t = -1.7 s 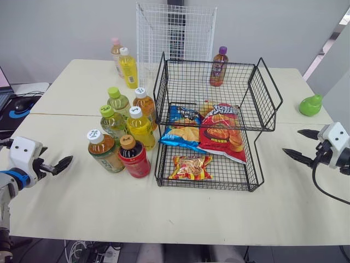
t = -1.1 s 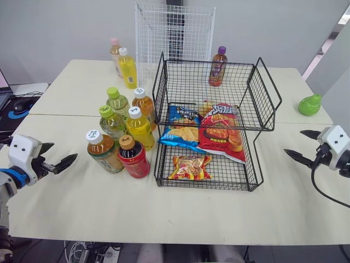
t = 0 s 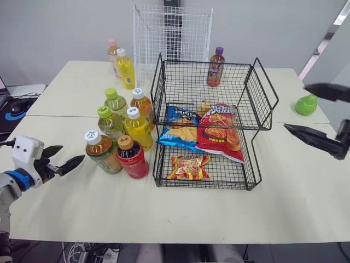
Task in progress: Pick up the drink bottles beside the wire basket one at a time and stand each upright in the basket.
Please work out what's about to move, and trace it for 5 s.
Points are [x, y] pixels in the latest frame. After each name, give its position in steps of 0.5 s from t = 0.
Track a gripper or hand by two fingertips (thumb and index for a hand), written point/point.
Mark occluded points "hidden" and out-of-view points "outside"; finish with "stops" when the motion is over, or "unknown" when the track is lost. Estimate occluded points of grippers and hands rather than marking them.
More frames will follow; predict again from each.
amber tea bottle with green label and white cap: [106, 152] [106, 152] [106, 152] [106, 152] [106, 152] [89, 141] [112, 57] [186, 29] [239, 52] [247, 61] [246, 61]
left gripper: [63, 146]/[85, 155] [68, 139]/[93, 146] [74, 132]/[102, 138] [82, 128]/[108, 132] [97, 128]/[110, 130] [82, 111]/[95, 117] outside [241, 0]/[246, 1] [254, 12]/[263, 20] [262, 17]/[279, 32] [253, 8]/[275, 25]
right gripper: [304, 88]/[284, 124] [270, 98]/[259, 136] [237, 108]/[235, 148] [218, 115]/[220, 154] [217, 115]/[220, 154] [220, 111]/[224, 151] [244, 93]/[238, 134] [271, 91]/[254, 125] [291, 92]/[264, 121] [298, 89]/[267, 115] [298, 85]/[266, 111]
human hand: outside outside outside outside [15, 98]/[24, 98] outside [16, 92]/[26, 89] [11, 93]/[20, 90] outside outside outside

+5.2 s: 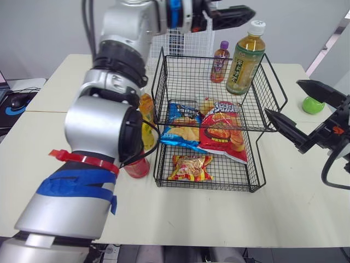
green tea bottle with green cap: hidden [115, 127] [115, 127] [115, 127] [115, 127] [99, 85] [83, 44] [160, 41] [209, 47] [215, 58] [215, 59]
left gripper: [236, 0]/[256, 13] [139, 29]/[156, 50] [73, 97]/[94, 107] [92, 97]/[119, 104] [103, 100]/[124, 105] [84, 50]/[100, 53] [66, 0]/[77, 2] [161, 0]/[169, 4] [219, 7]/[227, 15] [221, 17]/[236, 29] [198, 0]/[213, 5]
right gripper: [296, 82]/[265, 108] [260, 82]/[241, 119] [230, 101]/[222, 138] [224, 99]/[217, 138] [224, 99]/[217, 138] [231, 95]/[222, 134] [237, 92]/[226, 130] [258, 89]/[240, 124] [274, 87]/[251, 120] [278, 89]/[253, 121] [279, 87]/[253, 119]

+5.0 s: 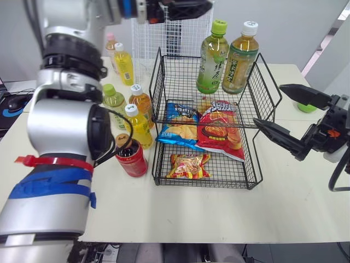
pale green plum tea bottle: [121, 108] [121, 108] [121, 108] [121, 108] [121, 108] [107, 82] [125, 29] [179, 30] [188, 56] stops
left gripper: [198, 0]/[213, 5] [113, 46]/[135, 56] [88, 81]/[111, 91] [97, 78]/[120, 84] [109, 81]/[126, 86] [98, 52]/[112, 59] [107, 0]/[116, 1] outside [193, 18]/[203, 30] [177, 18]/[194, 37] [118, 18]/[135, 40]
right gripper: [279, 87]/[253, 119] [252, 91]/[233, 126] [231, 104]/[217, 140] [225, 106]/[210, 143] [223, 105]/[208, 142] [232, 104]/[214, 139] [244, 107]/[226, 143] [260, 101]/[238, 135] [262, 99]/[238, 131] [259, 100]/[237, 133] [247, 106]/[230, 142]

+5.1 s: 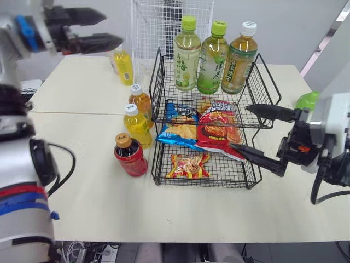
dark drink bottle with red label: [135, 157] [135, 157] [135, 157] [135, 157] [124, 140] [116, 38] [158, 52] [200, 66] [242, 79] [240, 79] [237, 78]
left gripper: [107, 18]/[124, 41] [104, 119]/[121, 134] [119, 125]/[147, 133] [132, 130]/[144, 134] [121, 113]/[133, 121] outside outside outside [265, 39]/[273, 58] [251, 23]/[255, 43] [181, 38]/[185, 62]
right gripper: [245, 107]/[229, 144] [214, 128]/[209, 172] [212, 129]/[211, 174] [214, 128]/[212, 172] [218, 118]/[213, 161] [229, 107]/[218, 142] [254, 102]/[239, 138] [279, 97]/[260, 134] [304, 91]/[281, 130] [301, 90]/[278, 128] [299, 88]/[276, 127]

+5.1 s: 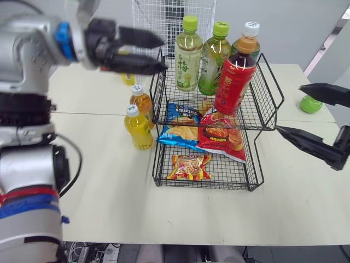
yellow drink bottle with white cap: [142, 129] [142, 129] [142, 129] [142, 129] [129, 116] [113, 99] [125, 34] [182, 48] [206, 70] [210, 74] [211, 74]
left gripper: [165, 43]/[168, 67] [107, 82]/[121, 95] [117, 92]/[134, 101] [128, 101]/[148, 107] [119, 88]/[136, 94] [104, 69]/[117, 77] outside [202, 10]/[209, 22] [216, 29]/[223, 44] [219, 35]/[228, 56] [200, 29]/[210, 54]
right gripper: [298, 88]/[276, 127] [242, 105]/[235, 147] [234, 106]/[229, 149] [226, 108]/[223, 150] [231, 103]/[225, 145] [240, 97]/[229, 138] [258, 95]/[243, 134] [268, 93]/[248, 130] [269, 92]/[248, 127] [270, 91]/[249, 126] [267, 89]/[245, 123]

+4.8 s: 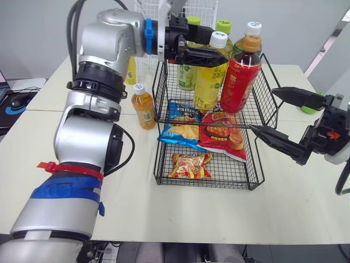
orange drink bottle with white cap: [145, 108] [145, 108] [145, 108] [145, 108] [145, 108] [130, 80] [122, 27] [173, 35] [180, 67] [179, 71] [178, 72]
left gripper: [218, 35]/[229, 60] [173, 20]/[181, 46] [113, 67]/[132, 81] [133, 79]/[154, 89] [142, 85]/[151, 89] [123, 47]/[133, 55] outside outside [184, 21]/[191, 37] [181, 29]/[189, 44] [180, 30]/[189, 47]
right gripper: [270, 91]/[249, 125] [261, 85]/[239, 119] [234, 105]/[213, 138] [218, 121]/[203, 156] [222, 119]/[205, 153] [230, 108]/[209, 142] [232, 107]/[212, 141] [232, 111]/[211, 143] [233, 112]/[212, 145] [233, 112]/[212, 146] [236, 108]/[214, 143]

